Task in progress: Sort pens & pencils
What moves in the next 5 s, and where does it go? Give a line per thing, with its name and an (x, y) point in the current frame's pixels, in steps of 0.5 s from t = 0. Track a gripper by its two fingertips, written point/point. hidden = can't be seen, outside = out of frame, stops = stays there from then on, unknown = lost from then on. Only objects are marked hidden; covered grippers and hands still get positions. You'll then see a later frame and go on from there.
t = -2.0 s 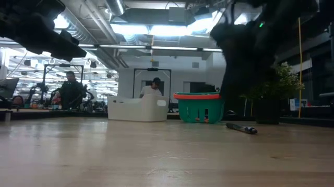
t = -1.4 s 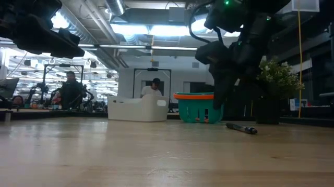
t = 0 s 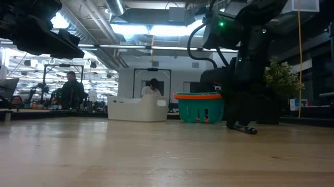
black pen: (242, 128) (243, 128) (250, 128) (244, 126) (212, 110) (187, 94) (167, 68) (150, 47) (146, 58) (141, 68) (137, 77)
robot's left gripper: (83, 55)/(75, 53) (83, 55)/(75, 53) (83, 55)/(75, 53) (82, 56)/(75, 53) (81, 61)/(73, 58) (85, 61)/(80, 58) (91, 54)/(86, 51) (91, 54)/(86, 51) (99, 49)/(96, 47) (105, 56)/(104, 55) (101, 67)/(100, 66)
robot's right gripper: (232, 137)/(243, 138) (236, 140)/(246, 140) (241, 141)/(244, 141) (232, 131)/(234, 131) (193, 107)/(194, 108) (176, 91)/(177, 92) (153, 56)/(153, 58) (150, 30)/(150, 32) (151, 45)/(151, 47) (137, 61)/(138, 61) (135, 68)/(136, 68)

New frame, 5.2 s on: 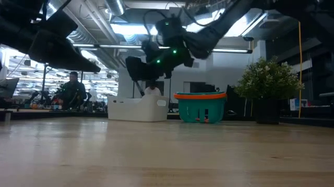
black pen: (136, 81) (148, 85) (144, 91) hidden hidden hidden hidden hidden hidden hidden hidden
robot's left gripper: (100, 70)/(99, 70) (101, 68)/(99, 67) (102, 65)/(101, 64) (101, 64)/(97, 62) (102, 62)/(98, 60) (97, 46)/(92, 43) (72, 14)/(65, 9) (50, 16)/(37, 10) (26, 17)/(6, 10) (37, 23)/(21, 17) (44, 26)/(30, 20)
robot's right gripper: (133, 76)/(135, 77) (142, 80)/(143, 80) (139, 86)/(140, 86) (140, 93)/(141, 93) (137, 92)/(142, 94) (129, 75)/(135, 81) (129, 44)/(132, 51) outside/(175, 10) outside outside outside/(255, 4)

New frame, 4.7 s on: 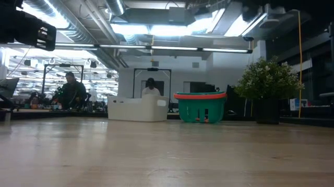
robot's left gripper: (37, 23)/(20, 17) (50, 28)/(37, 23) (64, 35)/(55, 31) (64, 35)/(55, 31) (79, 37)/(73, 33) stops
robot's right gripper: outside (273, 9)/(258, 20) (275, 11)/(259, 22) (274, 11)/(259, 23) (267, 14)/(254, 24) (267, 15)/(254, 26) (268, 10)/(258, 19) (266, 28)/(258, 36) (265, 25)/(258, 33) stops

